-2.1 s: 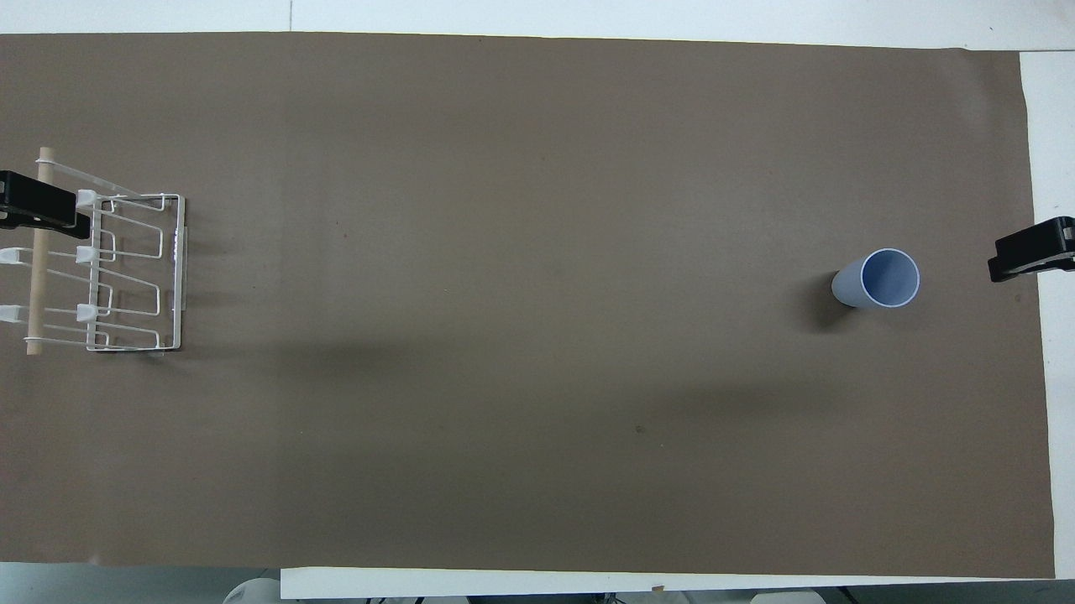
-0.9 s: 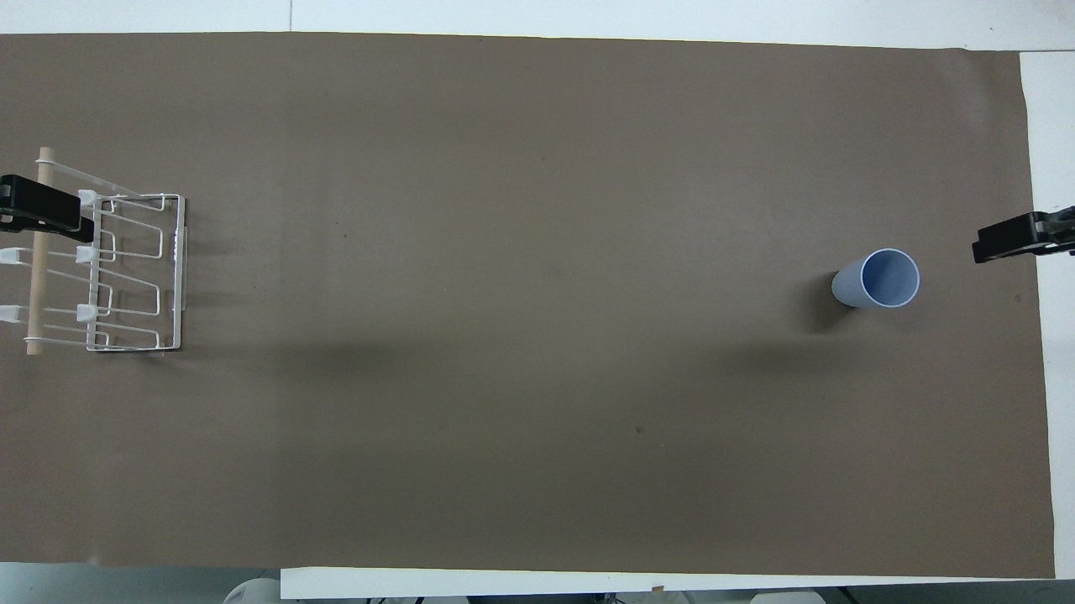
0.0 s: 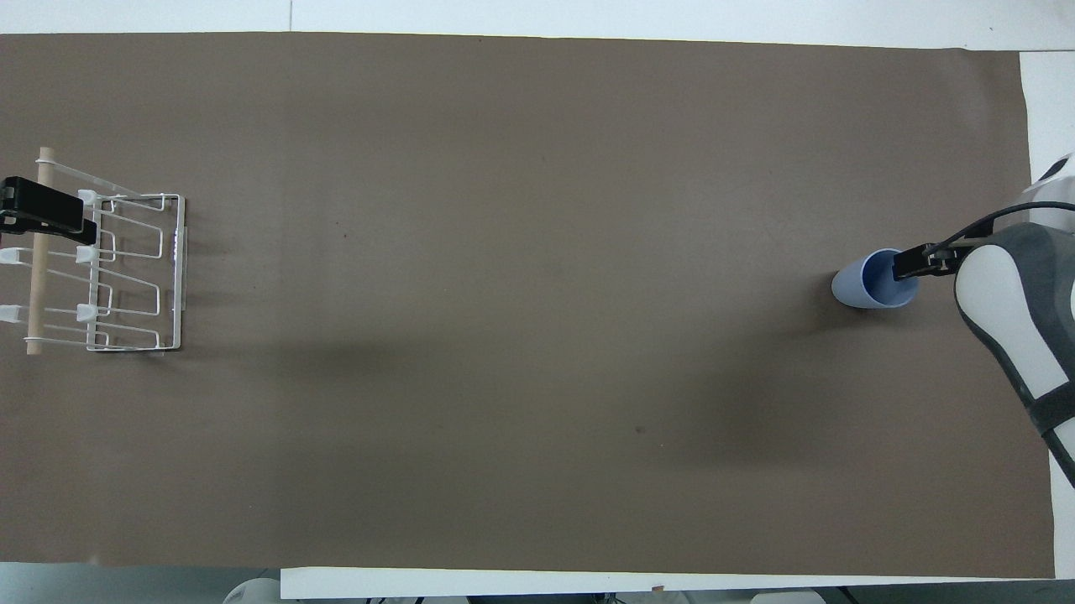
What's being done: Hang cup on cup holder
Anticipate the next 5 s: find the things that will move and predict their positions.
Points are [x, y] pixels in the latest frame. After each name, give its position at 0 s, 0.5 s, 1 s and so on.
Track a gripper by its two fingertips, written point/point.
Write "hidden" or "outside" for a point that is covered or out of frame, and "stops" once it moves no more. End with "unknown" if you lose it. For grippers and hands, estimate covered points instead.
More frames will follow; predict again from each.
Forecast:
light blue cup: [877, 279] [877, 279] [877, 279] [878, 281] [868, 281] [778, 268] [598, 259] [479, 257] [433, 279] stops
robot's left gripper: [84, 233]/outside [84, 233]/outside [85, 233]/outside [84, 233]/outside [91, 246]/[3, 256] [107, 240]/[33, 286] [179, 220]/[138, 306] [300, 245]/[273, 339] [391, 204]/[386, 303] [419, 227]/[415, 320] [449, 238]/[449, 323]
robot's right gripper: [963, 269]/[897, 271] [942, 277]/[885, 279] [922, 280]/[893, 282] [903, 283]/[895, 284] [916, 276]/[913, 277] [798, 270]/[795, 270] [616, 266]/[614, 265] [503, 273]/[501, 272] [460, 296]/[458, 295] stops

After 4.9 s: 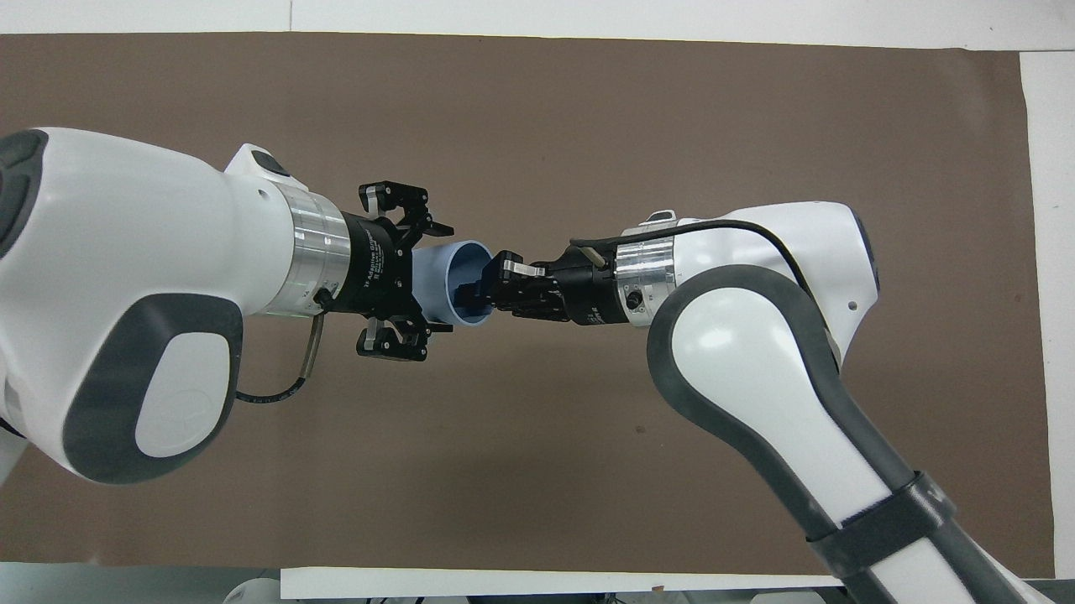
light blue cup: [437, 284] [437, 284] [440, 283] [425, 283] [358, 287] [304, 290] hidden [98, 179] [63, 163] [51, 170] [67, 182]
robot's left gripper: [444, 233]/[444, 321] [455, 246]/[455, 318] [456, 247]/[454, 319] [449, 251]/[444, 322] [367, 248]/[348, 313] [286, 257]/[250, 308] [178, 223]/[136, 269] [109, 162]/[80, 214] [69, 145]/[46, 201] [58, 155]/[37, 209] [60, 166]/[41, 219]
robot's right gripper: [465, 300]/[463, 298] [465, 299]/[463, 298] [475, 302]/[456, 291] [601, 280]/[556, 253] [782, 258]/[723, 245] [995, 243]/[910, 236] outside/[984, 259] outside/[982, 269] stops

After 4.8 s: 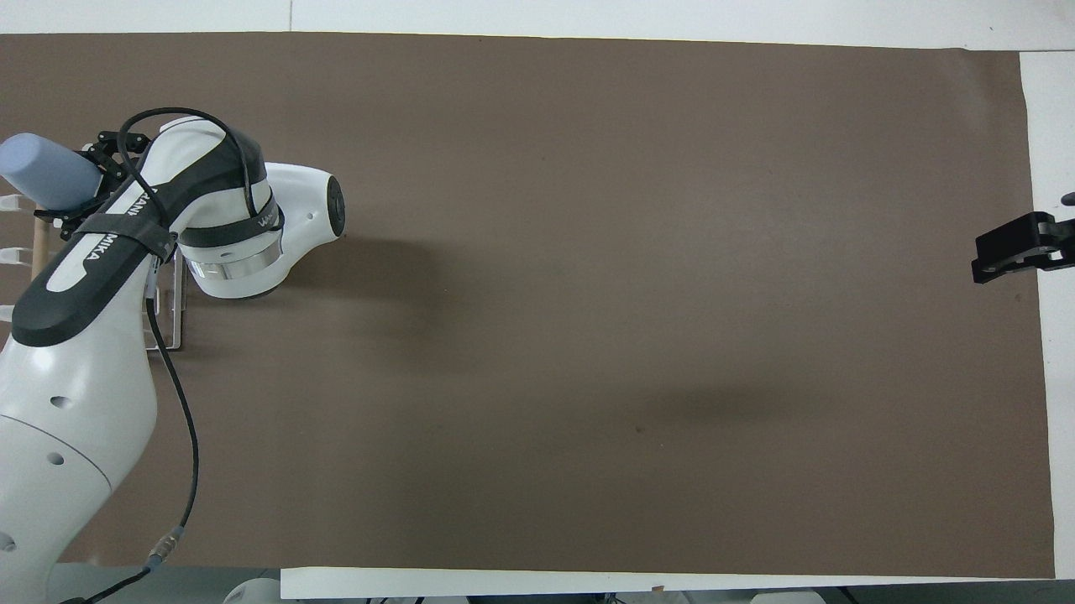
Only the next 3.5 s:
light blue cup: [49, 173] [88, 193] [115, 207] stops
robot's left gripper: [58, 160]/[37, 214] [61, 159]/[40, 221] [44, 142]/[24, 211] [17, 146]/outside outside [31, 214]/outside [68, 223]/outside [77, 230]/outside

